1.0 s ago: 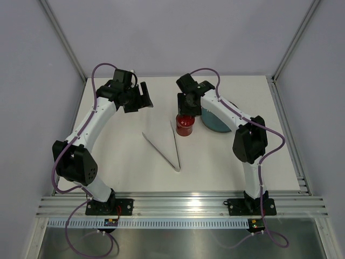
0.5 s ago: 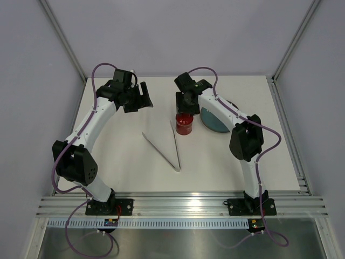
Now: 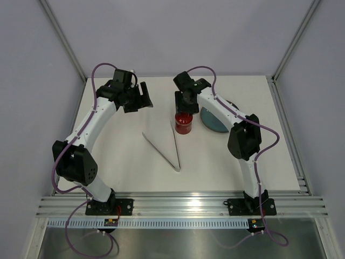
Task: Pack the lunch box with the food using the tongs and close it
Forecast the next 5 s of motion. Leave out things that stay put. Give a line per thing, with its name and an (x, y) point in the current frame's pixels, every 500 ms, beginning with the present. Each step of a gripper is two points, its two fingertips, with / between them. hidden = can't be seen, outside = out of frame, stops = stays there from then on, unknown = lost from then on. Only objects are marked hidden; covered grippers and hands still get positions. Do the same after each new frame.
robot's left gripper: (138, 109)/(152, 105) (138, 109)/(152, 105) (138, 109)/(152, 105) (138, 109)/(152, 105) (138, 109)/(152, 105) (138, 110)/(152, 106) (138, 110)/(152, 106) (143, 109)/(156, 105) (180, 100)/(180, 100) (180, 113)/(180, 113) (178, 111)/(178, 111)
robot's right gripper: (180, 115)/(190, 115) (180, 113)/(190, 112) (179, 114)/(190, 113) (179, 114)/(189, 112) (177, 114)/(188, 113) (176, 114)/(188, 112) (174, 115)/(189, 113) (189, 103)/(204, 103) (227, 125)/(229, 125) (227, 121)/(229, 122) (227, 122)/(228, 122)

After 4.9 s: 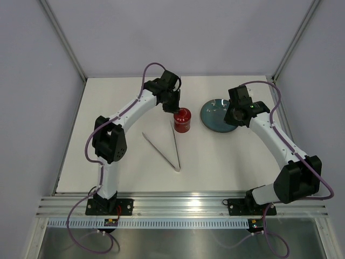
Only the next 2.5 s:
red round lid: (182, 114) (182, 114) (183, 114) (187, 112) (192, 108) (192, 108)
red cylindrical lunch box: (182, 122) (182, 122) (183, 122) (186, 119) (191, 115) (192, 115)
robot's left gripper: (179, 113)/(179, 113) (181, 105)/(181, 105) (183, 110)/(183, 110) (183, 103)/(183, 103) (180, 115)/(180, 115) (147, 95)/(162, 95)
robot's right gripper: (227, 122)/(228, 122) (227, 122)/(228, 122) (226, 122)/(228, 122) (226, 122)/(228, 122) (225, 121)/(229, 122) (228, 120)/(246, 128)

